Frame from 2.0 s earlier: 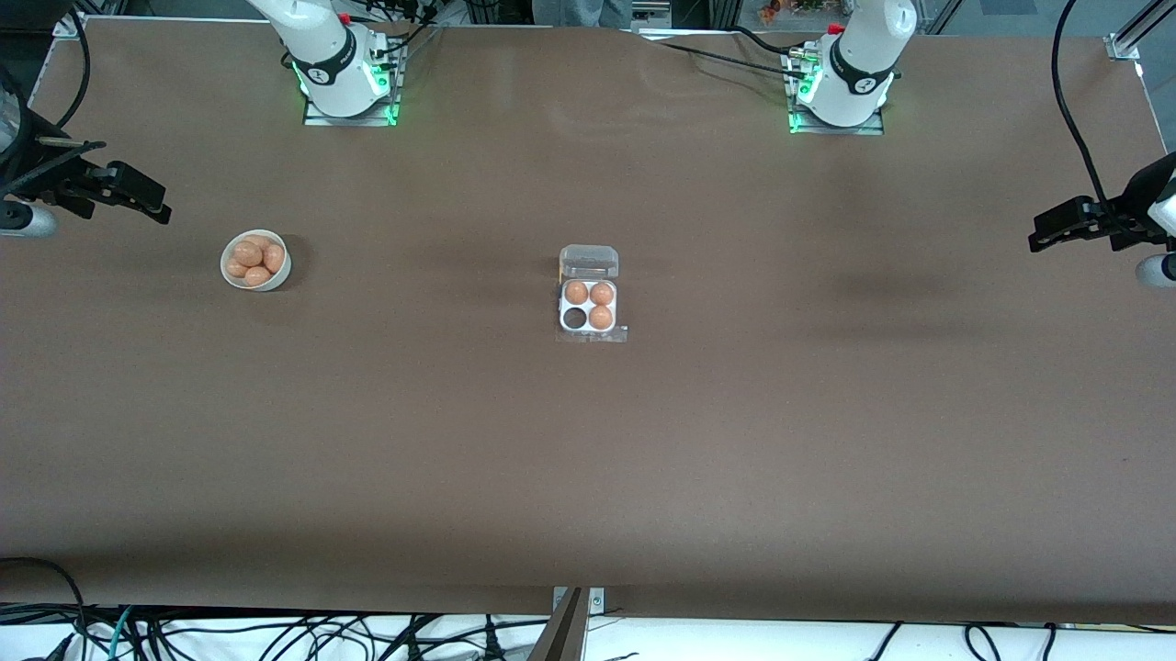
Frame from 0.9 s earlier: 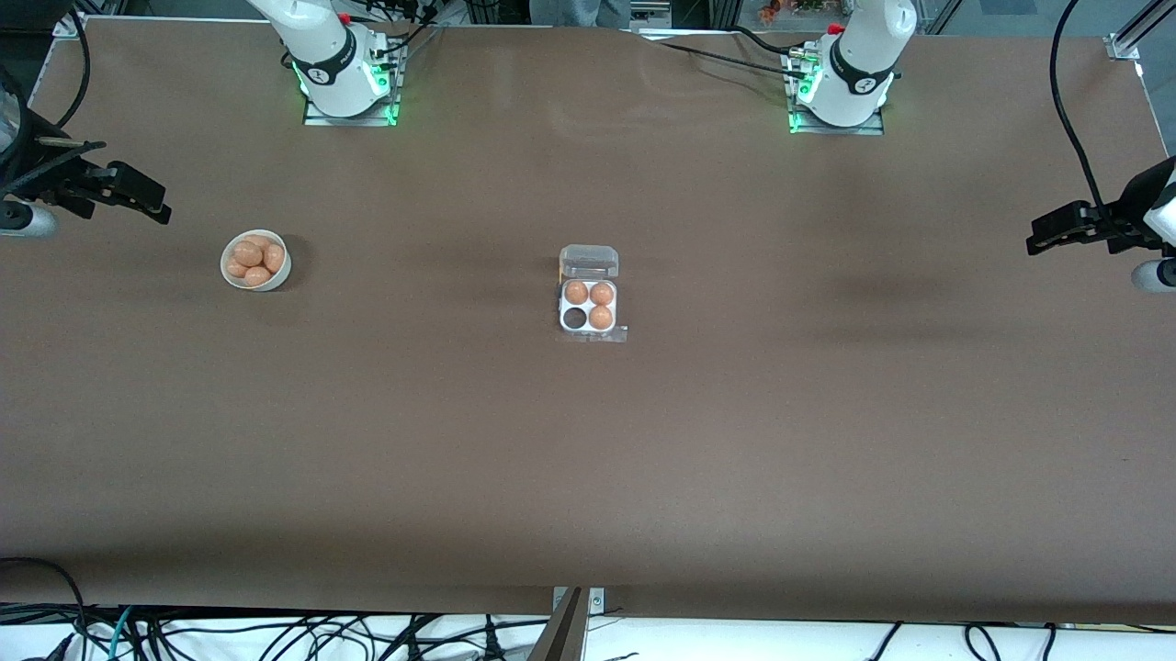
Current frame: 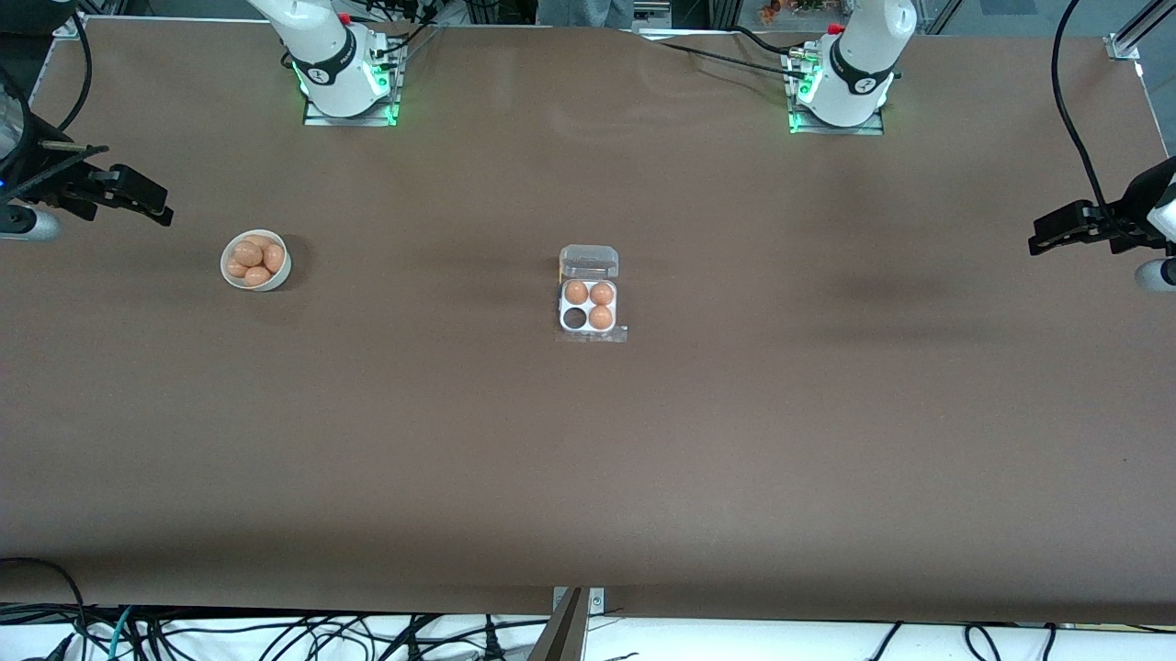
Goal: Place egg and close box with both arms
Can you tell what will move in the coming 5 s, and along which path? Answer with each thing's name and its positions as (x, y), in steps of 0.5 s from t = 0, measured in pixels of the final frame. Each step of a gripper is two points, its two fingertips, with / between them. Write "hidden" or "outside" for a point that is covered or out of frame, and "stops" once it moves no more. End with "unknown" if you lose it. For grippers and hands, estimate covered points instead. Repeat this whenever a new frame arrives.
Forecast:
robot's right gripper: (96, 214)/(166, 219) (96, 214)/(166, 219) (96, 214)/(166, 219) (104, 221)/(173, 225) (147, 246)/(207, 252) (196, 254)/(247, 261) (208, 245)/(256, 254) (222, 248)/(267, 256) (217, 250)/(262, 257) (221, 249)/(265, 256) (228, 251)/(263, 256)

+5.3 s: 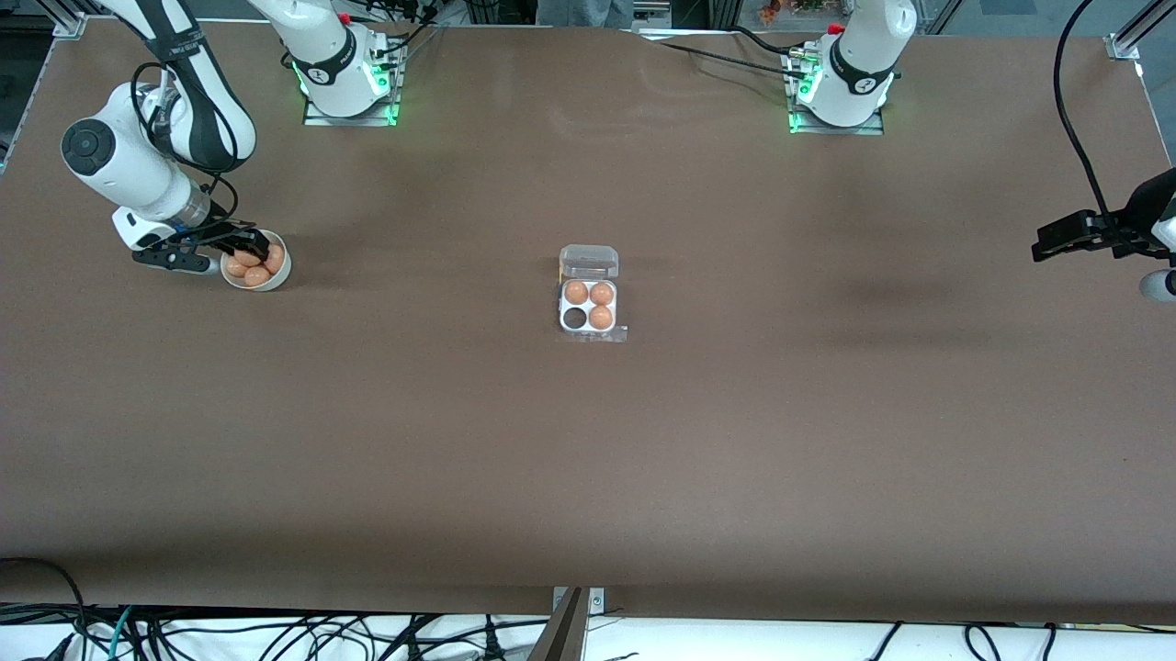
brown egg: (248, 253) (248, 253) (248, 253) (247, 253) (247, 255) (304, 264) (384, 277) (477, 291) (569, 304) (575, 313) (577, 317)
robot's right gripper: (231, 251)/(262, 256) (236, 253)/(259, 256) (235, 253)/(259, 256) (234, 251)/(257, 255) (235, 249)/(258, 253) (267, 253)/(292, 260) (374, 270)/(398, 282) (482, 279)/(504, 292) (546, 290)/(568, 302) (560, 302)/(582, 313) (566, 297)/(587, 308)

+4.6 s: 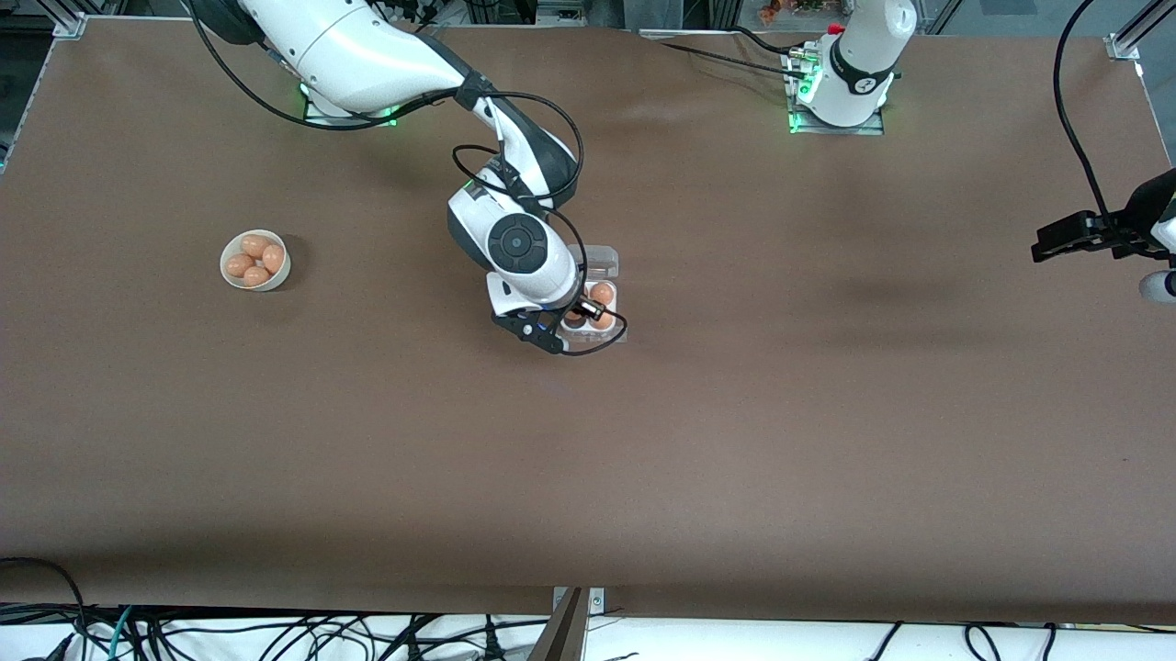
robot's left gripper: (1037, 254)/(1112, 250) (1037, 254)/(1112, 250) (1037, 254)/(1111, 250) (1037, 254)/(1111, 250) (1037, 254)/(1111, 251) (1014, 255)/(1085, 252) (862, 216)/(903, 216) (716, 174)/(719, 174) (646, 172)/(648, 173) (596, 198)/(598, 198) (589, 219)/(594, 219)
robot's right gripper: (562, 301)/(584, 312) (565, 297)/(587, 308) (564, 298)/(586, 309) (554, 294)/(596, 315) (541, 318)/(584, 342) (488, 343)/(532, 368) (392, 344)/(444, 364) (276, 330)/(339, 340) (146, 247)/(218, 260) (98, 215)/(169, 229) (99, 218)/(169, 232)

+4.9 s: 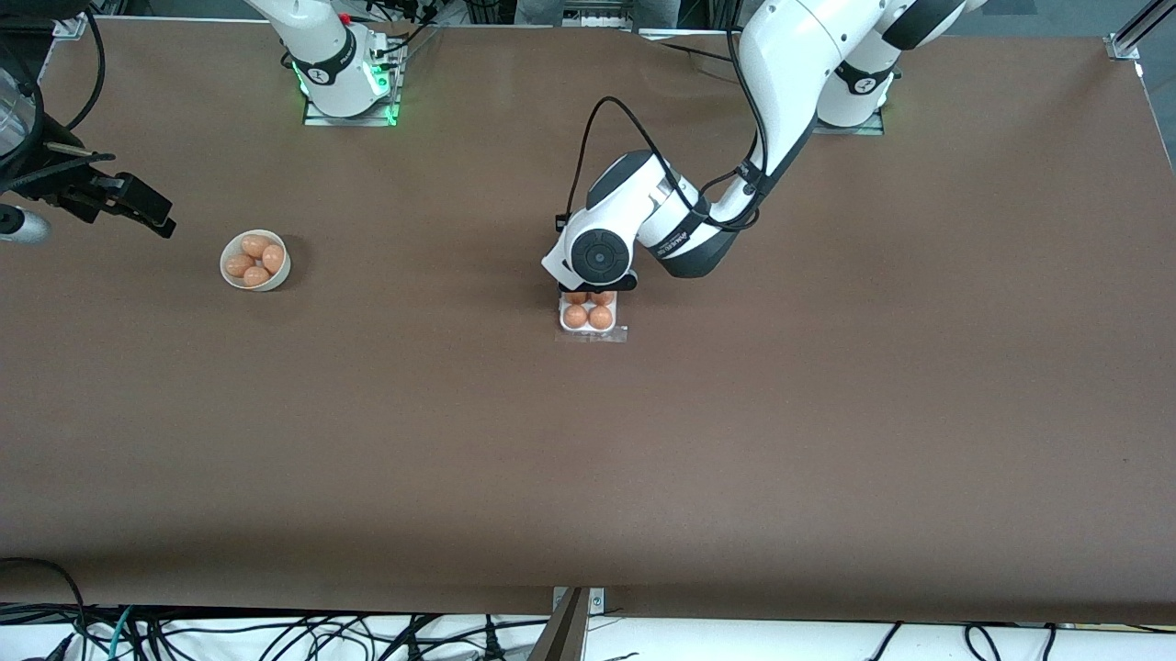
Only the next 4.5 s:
robot's left gripper: (590, 213)/(593, 213) (588, 240)/(591, 240) (591, 265)/(592, 265) (618, 309)/(633, 307) (748, 353)/(803, 351) (856, 379)/(924, 377) (1000, 337)/(1078, 333) (1007, 320)/(1082, 316) (986, 295)/(1056, 293) (982, 290)/(1052, 287)

